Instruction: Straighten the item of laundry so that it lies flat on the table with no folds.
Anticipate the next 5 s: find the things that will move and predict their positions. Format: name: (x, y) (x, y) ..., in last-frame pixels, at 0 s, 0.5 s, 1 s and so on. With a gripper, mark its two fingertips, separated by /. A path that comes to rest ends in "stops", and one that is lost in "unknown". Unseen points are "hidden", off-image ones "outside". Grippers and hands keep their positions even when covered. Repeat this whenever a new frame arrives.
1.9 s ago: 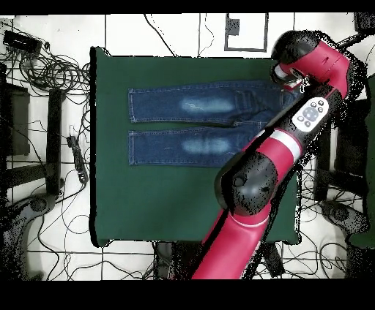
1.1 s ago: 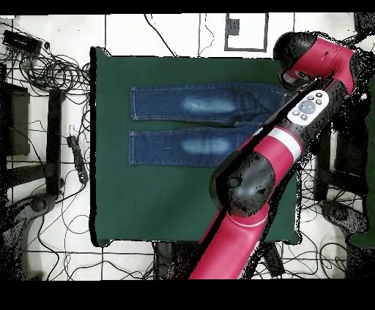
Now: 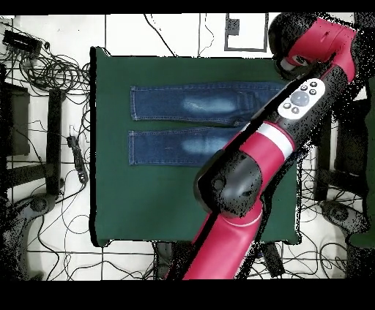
gripper: (305, 86)/(305, 86) (296, 85)/(296, 85) (292, 85)/(292, 85) (288, 83)/(288, 83) (285, 84)/(285, 84) (275, 89)/(275, 89) (260, 91)/(260, 91) (256, 92)/(256, 92) (264, 91)/(264, 91) (269, 96)/(269, 96) (272, 99)/(272, 99)

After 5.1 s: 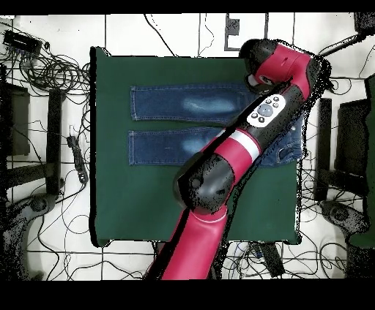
blue jeans: (221, 125) (221, 125) (223, 125) (228, 123) (233, 122) stops
gripper: (271, 100)/(271, 100) (272, 99)/(272, 99) (277, 96)/(277, 96) (302, 93)/(302, 93) (322, 91)/(322, 91) (317, 87)/(317, 87) (299, 86)/(299, 86) (288, 85)/(288, 85) (277, 79)/(277, 79) (262, 69)/(262, 69) (240, 62)/(240, 62)

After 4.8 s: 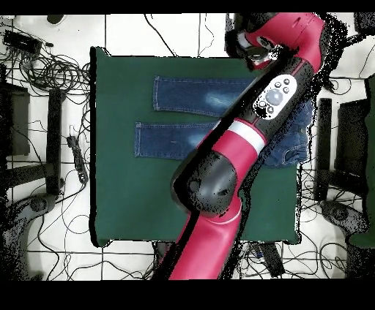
gripper: (251, 65)/(251, 65) (221, 60)/(221, 60) (190, 66)/(190, 66) (183, 65)/(183, 65) (201, 71)/(201, 71) (202, 70)/(202, 70) (196, 68)/(196, 68) (181, 67)/(181, 67) (172, 82)/(172, 82) (182, 91)/(182, 91) (192, 94)/(192, 94)

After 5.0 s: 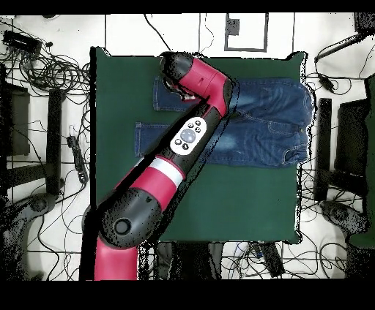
gripper: (192, 94)/(192, 94) (192, 87)/(192, 87) (190, 79)/(190, 79) (184, 77)/(184, 77) (173, 78)/(173, 78) (162, 79)/(162, 79) (159, 75)/(159, 75) (170, 75)/(170, 75) (186, 75)/(186, 75) (200, 85)/(200, 85) (204, 93)/(204, 93)

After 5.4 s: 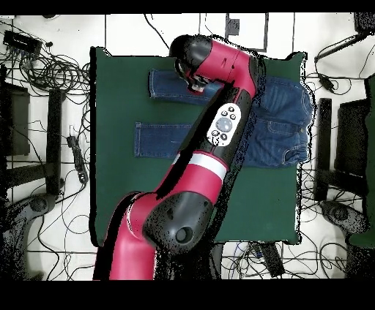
gripper: (202, 88)/(202, 88) (201, 79)/(201, 79) (199, 76)/(199, 76) (194, 83)/(194, 83) (193, 82)/(193, 82) (183, 77)/(183, 77) (161, 71)/(161, 71) (151, 73)/(151, 73) (153, 76)/(153, 76) (173, 72)/(173, 72) (210, 71)/(210, 71)

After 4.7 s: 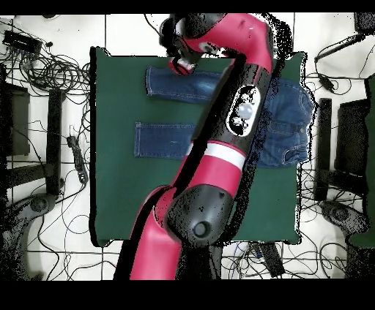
gripper: (187, 71)/(187, 71) (223, 73)/(223, 73) (226, 79)/(226, 79) (223, 81)/(223, 81) (223, 83)/(223, 83) (222, 78)/(222, 78) (218, 74)/(218, 74) (201, 71)/(201, 71) (180, 80)/(180, 80) (179, 77)/(179, 77) (177, 72)/(177, 72)

